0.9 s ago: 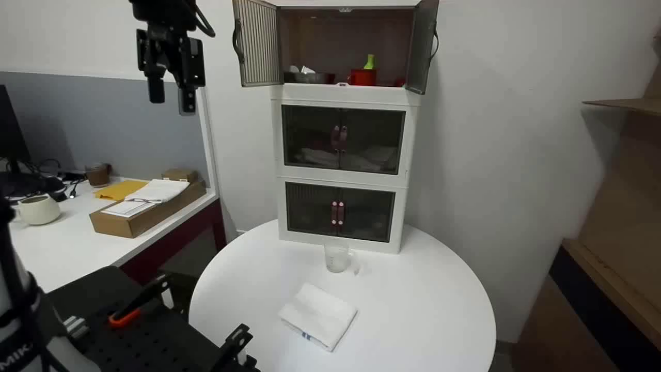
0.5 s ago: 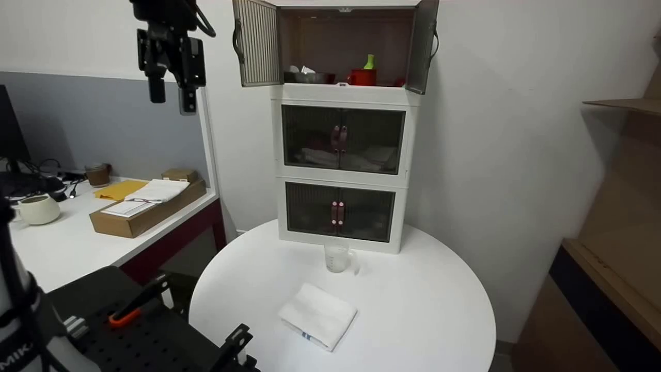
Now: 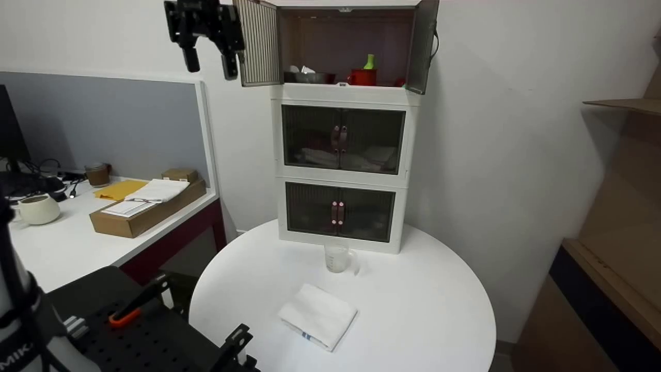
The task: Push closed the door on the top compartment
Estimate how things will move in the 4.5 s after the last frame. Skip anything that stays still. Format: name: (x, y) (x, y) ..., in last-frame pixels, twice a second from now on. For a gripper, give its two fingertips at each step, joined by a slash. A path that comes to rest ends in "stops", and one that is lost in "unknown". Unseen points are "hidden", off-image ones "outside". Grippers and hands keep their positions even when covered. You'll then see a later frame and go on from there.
ribbed translucent cabinet door: (258, 43) (258, 43) (258, 43) (259, 43) (260, 43) (275, 43) (300, 44) (311, 45) stops
gripper: (230, 81)/(196, 73) (272, 35)/(233, 27) (273, 10)/outside (267, 9)/outside (268, 20)/(236, 7) (302, 16)/(271, 19) outside/(287, 7) outside (328, 18)/(300, 23) (344, 73)/(309, 73)

